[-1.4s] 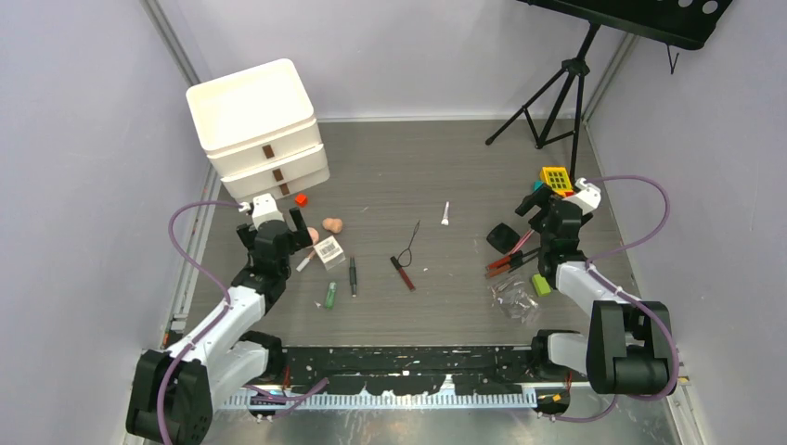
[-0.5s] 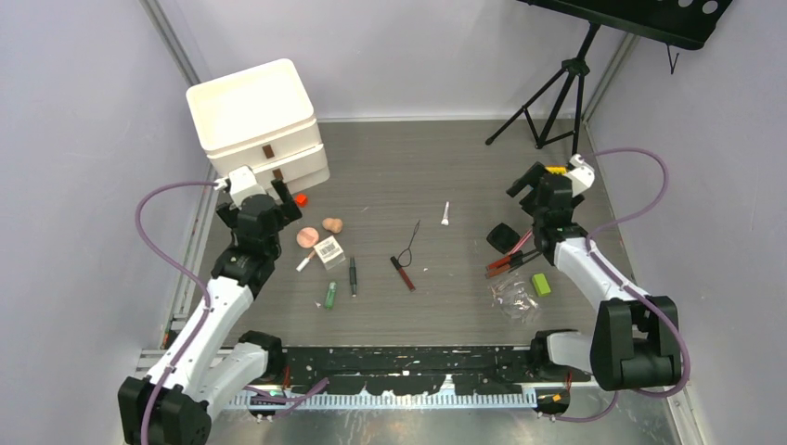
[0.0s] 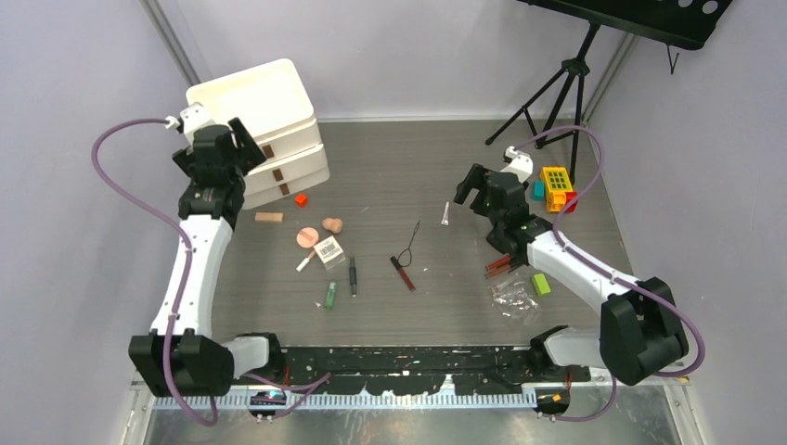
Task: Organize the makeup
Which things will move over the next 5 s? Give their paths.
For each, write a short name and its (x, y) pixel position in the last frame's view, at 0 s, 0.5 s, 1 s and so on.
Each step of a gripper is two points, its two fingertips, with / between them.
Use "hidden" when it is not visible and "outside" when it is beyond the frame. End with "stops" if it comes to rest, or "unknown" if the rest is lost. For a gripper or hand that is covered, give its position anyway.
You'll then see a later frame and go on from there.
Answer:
cream drawer organizer: (258, 130) (258, 130) (258, 130) (259, 130) (278, 127) (299, 127) stops
cream drawer with brown handle: (261, 135) (261, 135) (261, 135) (262, 135) (284, 131) (305, 129) stops
robot's left gripper: (211, 170)/(247, 148) (188, 164)/(222, 142) (183, 155)/(211, 134) (206, 150)/(228, 131) (237, 146)/(260, 128) (264, 149)/(291, 132) (254, 134)/(287, 119) (254, 141)/(289, 128) (252, 141)/(289, 131) (258, 144)/(293, 134) (262, 143)/(296, 133)
robot's right gripper: (461, 186)/(492, 196) (457, 190)/(488, 198) (452, 194)/(483, 201) (451, 194)/(482, 200) (452, 194)/(482, 200) (448, 195)/(478, 202) (426, 178)/(453, 185) (381, 154)/(398, 166) (383, 155)/(405, 163) (397, 163)/(417, 172) (348, 151)/(359, 161)

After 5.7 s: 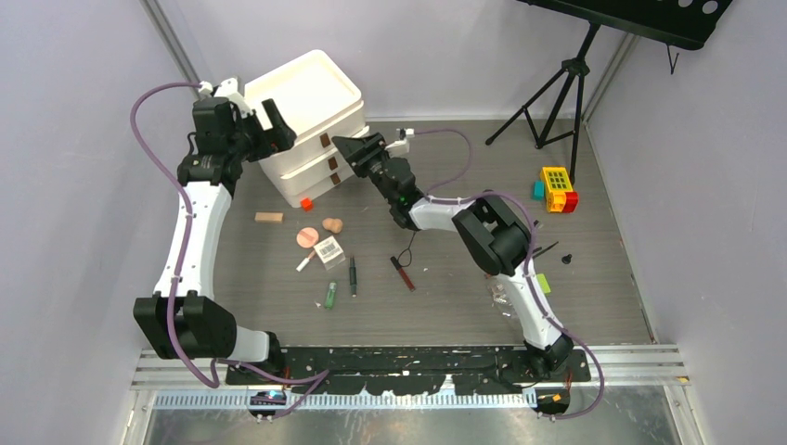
cream drawer with brown handle: (309, 129) (309, 129) (309, 129) (309, 129) (309, 129) (310, 130) (314, 134) (321, 142) (327, 148) (331, 151) (333, 154)
robot's right gripper: (333, 139)/(340, 149) (329, 141)/(335, 149) (326, 139)/(331, 146) (324, 140)/(328, 147) (323, 139)/(326, 145) (326, 144)/(326, 145) (332, 148)/(332, 148) (342, 156)/(342, 156) (351, 163)/(351, 163) (357, 168)/(357, 168) (361, 171)/(361, 171)

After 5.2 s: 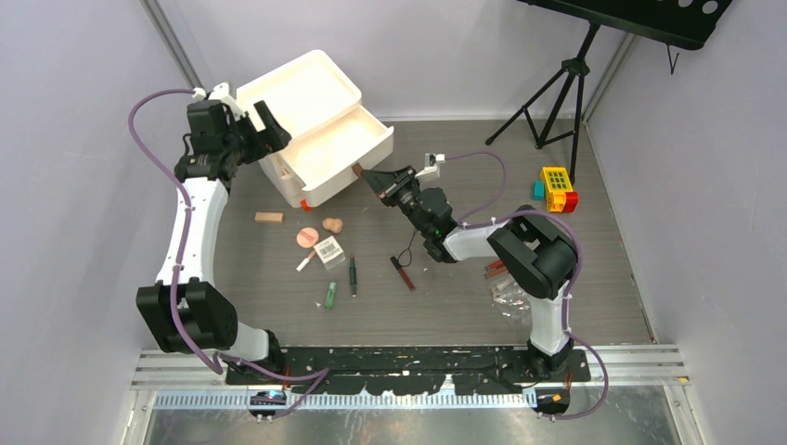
robot's left gripper: (257, 148)/(288, 135) (257, 148)/(288, 135) (256, 149)/(288, 136) (236, 168)/(267, 149) (247, 230)/(273, 210) (281, 256)/(305, 240) (297, 258)/(323, 244) (289, 257)/(317, 241) (273, 248)/(304, 232) (263, 247)/(297, 230) (258, 240)/(295, 224)
robot's right gripper: (362, 172)/(363, 173) (365, 175)/(367, 176) (368, 177)/(379, 183) (423, 197)/(446, 202) (450, 227)/(476, 231) (448, 241)/(475, 243) (442, 246)/(468, 247) (426, 261)/(451, 258) (402, 273)/(422, 264) (397, 277)/(409, 270) (399, 279)/(407, 274)

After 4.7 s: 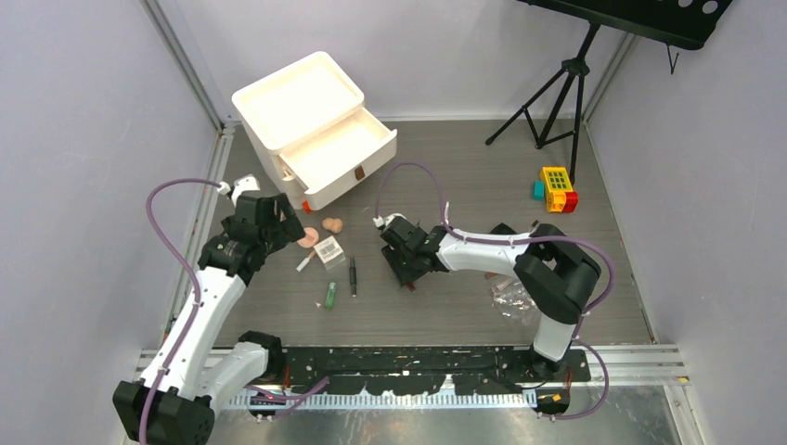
dark red lip gloss tube: (402, 273) (402, 273) (402, 271) (401, 262) hidden hidden hidden (326, 141) (326, 150) (326, 150) hidden
robot's left gripper: (261, 243)/(296, 227) (257, 239)/(294, 224) (256, 238)/(294, 224) (250, 234)/(289, 219) (240, 230)/(281, 219) (234, 234)/(275, 223) stops
robot's right gripper: (400, 280)/(410, 274) (400, 278)/(407, 274) (403, 279)/(407, 276) (393, 254)/(397, 251) (348, 159)/(353, 157) (341, 135)/(346, 135) (333, 134)/(338, 136) (328, 134)/(332, 138) (325, 131)/(336, 144) (322, 128)/(338, 137) (379, 130)/(400, 133)

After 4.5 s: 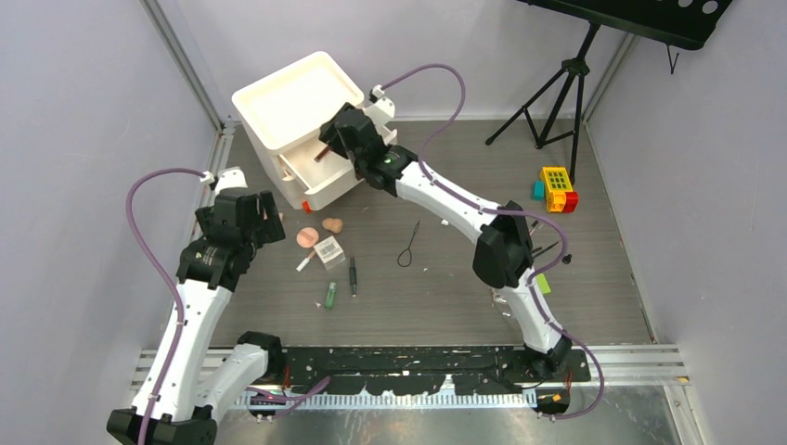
slim white makeup tube: (305, 261) (305, 261) (305, 261) (305, 260) (305, 259) (305, 258) (315, 263) (322, 273) (302, 274) (283, 240) hidden
robot's left gripper: (229, 236)/(271, 224) (232, 237)/(273, 224) (261, 272)/(293, 254) (284, 266)/(309, 252) (294, 264)/(315, 253) (301, 256)/(314, 249) (312, 262)/(319, 258) (321, 273)/(325, 271) (300, 274)/(304, 272) (282, 215)/(287, 213) (324, 154)/(329, 155)
robot's right gripper: (322, 128)/(338, 137) (380, 131)/(401, 134) (436, 196)/(457, 197) (438, 222)/(457, 222) (439, 222)/(459, 223) (439, 223)/(459, 224) (440, 224)/(461, 224) (444, 228)/(464, 228) (444, 228)/(465, 228) (448, 227)/(468, 227) (460, 231)/(481, 232)

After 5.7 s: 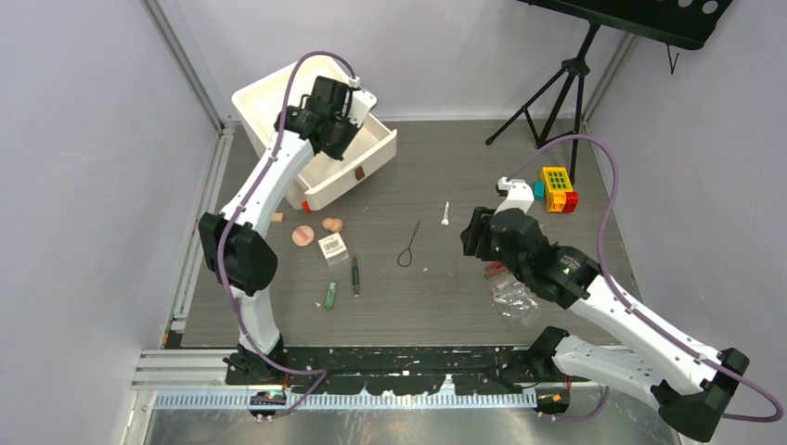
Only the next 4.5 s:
dark grey makeup pen: (355, 275) (355, 275) (355, 275) (355, 275) (355, 275) hidden hidden hidden hidden (374, 142)
robot's left gripper: (338, 149)/(342, 151) (334, 149)/(346, 159) (325, 128)/(349, 139) (274, 182)/(310, 182) (229, 229)/(270, 223) (227, 239)/(267, 234) (226, 239)/(265, 233) (228, 238)/(267, 232) (230, 223)/(269, 216) (237, 202)/(277, 195)
robot's right gripper: (463, 235)/(484, 235) (462, 236)/(483, 236) (461, 239)/(482, 240) (437, 245)/(459, 244) (361, 266)/(382, 261) (347, 274)/(365, 270) (362, 274)/(370, 271) (386, 272)/(392, 271) (408, 237)/(415, 236) (371, 149)/(378, 151)

